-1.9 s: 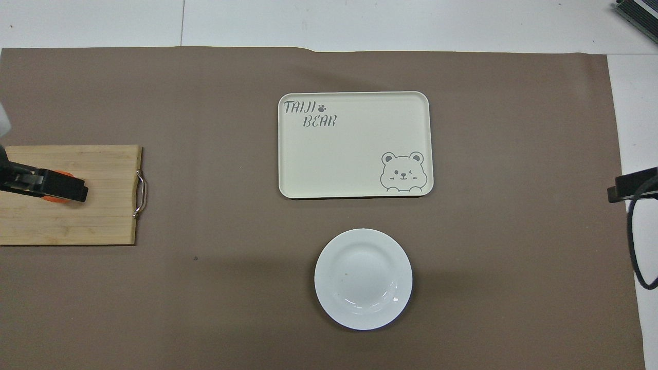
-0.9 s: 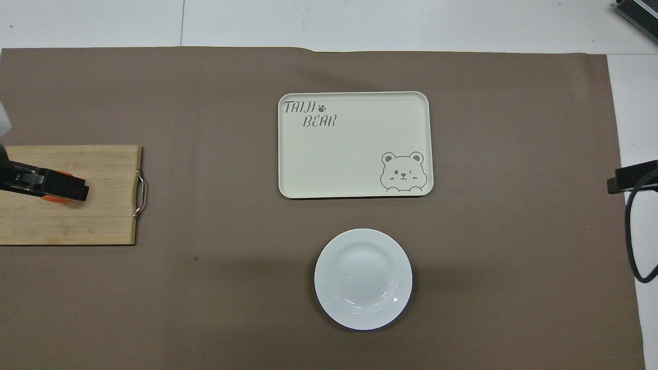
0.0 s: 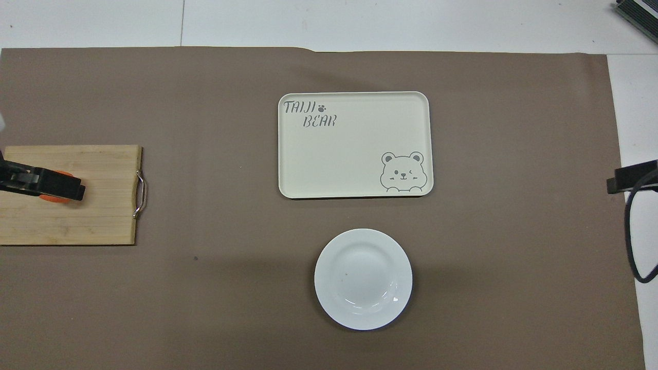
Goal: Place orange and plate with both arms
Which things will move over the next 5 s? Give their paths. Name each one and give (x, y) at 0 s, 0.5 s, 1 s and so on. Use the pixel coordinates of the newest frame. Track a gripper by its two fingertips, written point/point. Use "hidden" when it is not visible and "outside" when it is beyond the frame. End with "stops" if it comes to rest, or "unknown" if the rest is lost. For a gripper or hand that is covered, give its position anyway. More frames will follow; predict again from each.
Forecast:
orange: (57, 187) (57, 187) (57, 187) (57, 187) (57, 187) (57, 187) (57, 187) (57, 187) (53, 185) (92, 189) (193, 207)
robot's left gripper: (76, 191)/(16, 184) (75, 191)/(15, 184) (68, 187)/(8, 180) (39, 170)/outside (49, 162)/(3, 153) (67, 174)/(26, 169) (76, 177)/(36, 173) (77, 184)/(40, 180) (70, 185)/(39, 179) (106, 187)/(76, 175) (211, 204)/(181, 193)
robot's right gripper: outside/(613, 187) outside/(613, 187) outside/(613, 187) outside/(613, 187) outside/(613, 187) outside/(613, 187) outside/(609, 187) outside/(599, 187) (632, 184)/(577, 183) (643, 181)/(585, 182) (643, 183)/(585, 180)

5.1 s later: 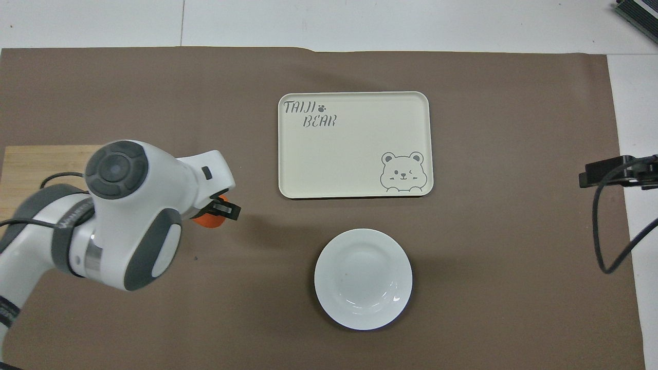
orange: (210, 210) hidden (356, 273) (359, 271) hidden (361, 269) stops
robot's left gripper: (232, 210)/(200, 199) (333, 247)/(300, 239) (371, 268)/(340, 260) (379, 270)/(349, 262) (381, 263)/(343, 253) (329, 228)/(287, 224) (237, 196)/(196, 188) (127, 188)/(81, 174) (61, 157)/(1, 142) (64, 147)/(6, 132) (80, 175)/(27, 161)
robot's right gripper: (642, 183)/(585, 180) (635, 183)/(577, 180) (635, 183)/(577, 181) (635, 183)/(577, 181) (635, 183)/(577, 181) (634, 184)/(577, 181) (635, 184)/(578, 181) (636, 184)/(579, 181) (637, 185)/(579, 182) (638, 185)/(580, 181) (604, 192)/(553, 188)

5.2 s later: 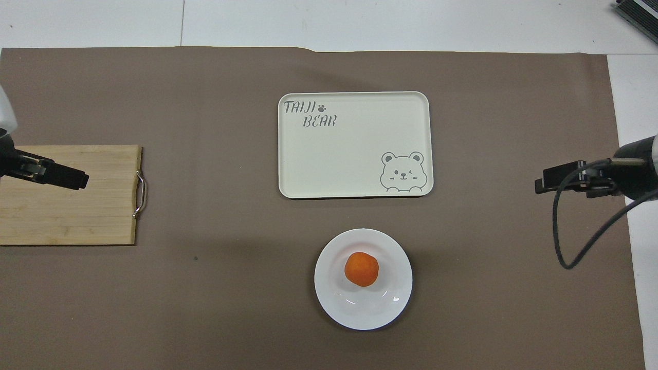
robot's left gripper: (80, 179)/(26, 165) (79, 178)/(24, 165) (75, 171)/(19, 157) (79, 171)/(23, 161) (78, 173)/(21, 163) (70, 180)/(12, 170) stops
robot's right gripper: (589, 192)/(541, 187) (540, 192)/(501, 183) (490, 189)/(457, 177) (459, 207)/(431, 198) (448, 238)/(425, 234) (447, 253)/(427, 251) (434, 256)/(417, 256) (415, 258)/(398, 259) (408, 264)/(391, 265) (405, 265)/(389, 265) (397, 265)/(389, 265)

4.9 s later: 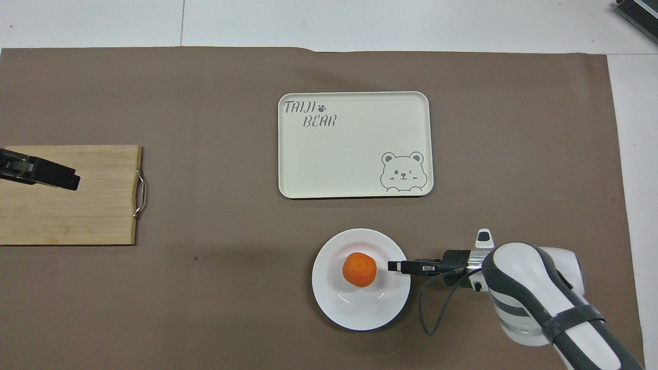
orange: (359, 269) (351, 269) (352, 254) (349, 250) (347, 230) (346, 211) (349, 167) (357, 127) (352, 110) (348, 111) (348, 119)
white round plate: (361, 279) (357, 279) (356, 278) (357, 271) (353, 252) (351, 234) (351, 191) (358, 150) (352, 133) (349, 132) (350, 138)
robot's right gripper: (399, 265)/(388, 265) (394, 265)/(391, 265) (393, 265)/(392, 265) (394, 259)/(393, 259) (392, 237)/(392, 237) (392, 222)/(391, 222) (395, 184)/(395, 184) (400, 143)/(399, 142) (393, 126)/(392, 126) (387, 128)/(386, 127) (388, 134)/(388, 133)

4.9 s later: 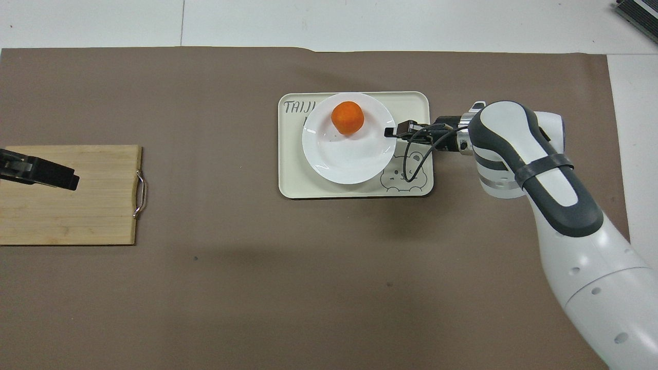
orange: (347, 118) (351, 119) (357, 121) (363, 122) stops
robot's right gripper: (388, 133)/(387, 133) (390, 134)/(389, 134) (395, 140)/(388, 137) (419, 135)/(398, 132) (444, 129)/(417, 127) (480, 133)/(445, 131) (533, 154)/(492, 151) (595, 177)/(546, 173) (648, 208)/(593, 205) outside/(608, 207) outside/(607, 206)

